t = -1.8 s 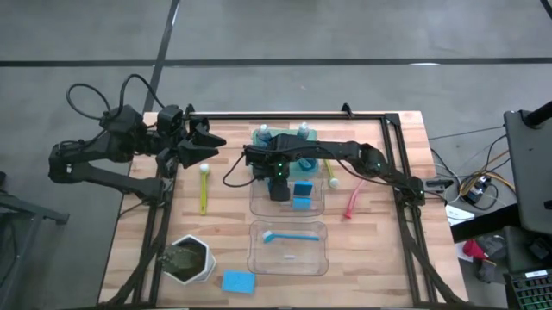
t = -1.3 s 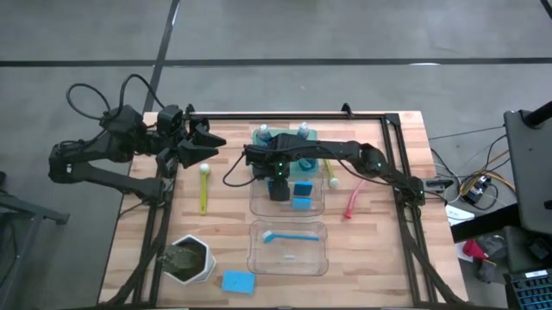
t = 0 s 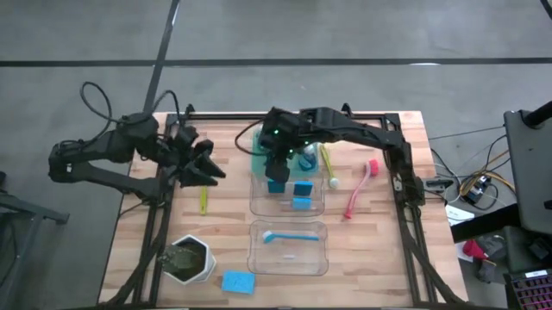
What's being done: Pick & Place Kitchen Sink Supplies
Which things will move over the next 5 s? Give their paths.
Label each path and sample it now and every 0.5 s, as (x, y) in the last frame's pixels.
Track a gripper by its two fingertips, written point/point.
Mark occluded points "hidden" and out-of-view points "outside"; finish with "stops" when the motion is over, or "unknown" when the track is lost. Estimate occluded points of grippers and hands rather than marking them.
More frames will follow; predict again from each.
robot's left gripper: (224, 176)/(218, 182) (219, 201)/(216, 208) (227, 225)/(226, 233) (229, 247)/(229, 256) (229, 255)/(228, 265) (232, 262)/(232, 272) (232, 264)/(231, 274) (230, 266)/(229, 276) stops
robot's right gripper: (265, 165)/(267, 157) (266, 147)/(268, 139) (279, 141)/(281, 131) (291, 137)/(291, 126) stops

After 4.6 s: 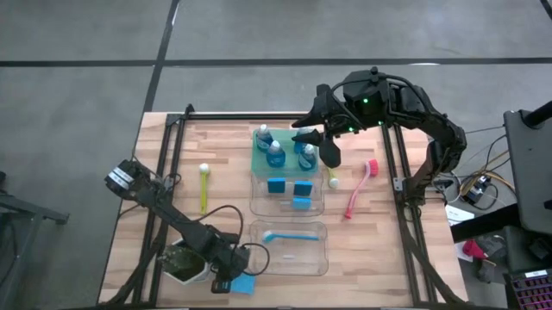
blue sponge: (238, 282) (238, 282) (238, 282) (236, 286) (231, 287) (239, 237) (252, 176) (253, 142) (257, 136) stops
robot's left gripper: (234, 269)/(232, 279) (232, 269)/(231, 279) (235, 271)/(233, 281) (231, 278)/(231, 278) (225, 280)/(225, 281) (234, 246)/(234, 246) (242, 174)/(242, 174) (240, 139)/(240, 139) (245, 133)/(245, 133) stops
robot's right gripper: (292, 139)/(292, 128) (292, 138)/(292, 127) (291, 138)/(292, 127) (291, 136)/(292, 125) (290, 134)/(291, 123) (290, 133)/(290, 121) (283, 124)/(286, 117) (278, 133)/(283, 124) (271, 133)/(276, 125) (267, 127)/(273, 119) (267, 129)/(271, 123)

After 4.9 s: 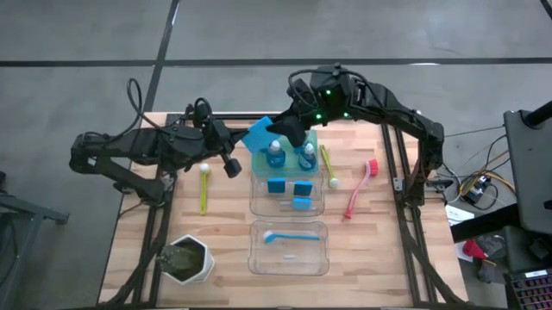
blue sponge: (260, 134) (261, 133) (263, 139) (266, 148) (273, 163) (277, 175) (277, 185) (275, 192) (274, 196) (276, 199) (278, 201)
robot's left gripper: (248, 130)/(248, 130) (248, 130)/(248, 130) (248, 126)/(250, 130) (232, 112)/(237, 119) (229, 110)/(233, 117) (225, 111)/(230, 118) (222, 110)/(226, 117) (216, 107)/(220, 114) stops
robot's right gripper: (267, 129)/(271, 123) (268, 129)/(270, 126) (269, 128)/(269, 126) (272, 140)/(272, 138) (278, 160)/(278, 159) (274, 174)/(275, 173) (274, 185)/(274, 183) (272, 192)/(272, 190) (272, 198)/(272, 196) stops

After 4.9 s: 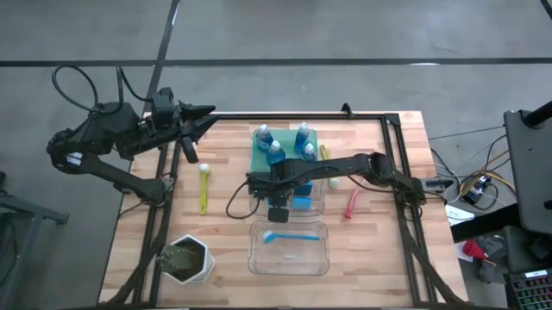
robot's right gripper: (274, 201)/(274, 199) (275, 202)/(275, 199) (276, 204)/(276, 198) (275, 206)/(275, 198) (275, 206)/(275, 196) (271, 202)/(271, 191) (267, 183)/(269, 173) (288, 159)/(294, 152) (304, 143)/(312, 138) (332, 138)/(341, 135) (337, 153)/(346, 151)

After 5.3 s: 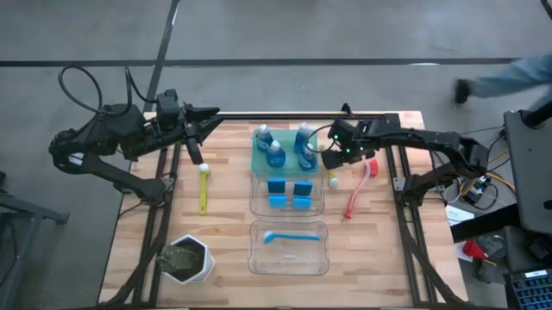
green dish brush: (329, 167) (329, 167) (329, 167) (329, 167) (329, 166) (331, 160) (341, 142) (347, 120) (354, 111) (342, 128) (318, 161)
robot's right gripper: (333, 163)/(341, 161) (328, 170)/(336, 169) (326, 171)/(334, 171) (326, 171)/(331, 171) (328, 171)/(330, 171) (328, 165)/(329, 165) (339, 148)/(341, 148) (342, 122)/(343, 122) (348, 108)/(348, 107) (340, 124)/(339, 122) (293, 161)/(292, 160)

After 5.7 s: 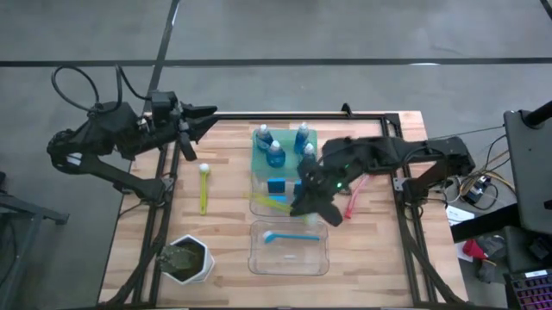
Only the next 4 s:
green dish brush: (284, 208) (283, 229) (283, 250) (285, 249) stops
robot's left gripper: (217, 108)/(220, 114) (210, 114)/(211, 120) (195, 116)/(194, 123) stops
robot's right gripper: (290, 213)/(289, 210) (286, 244)/(287, 242) (289, 255)/(290, 253) (291, 254)/(291, 251) (293, 253)/(293, 250) (293, 251)/(293, 248) (293, 251)/(293, 248) (296, 250)/(297, 245) (287, 252)/(288, 248)

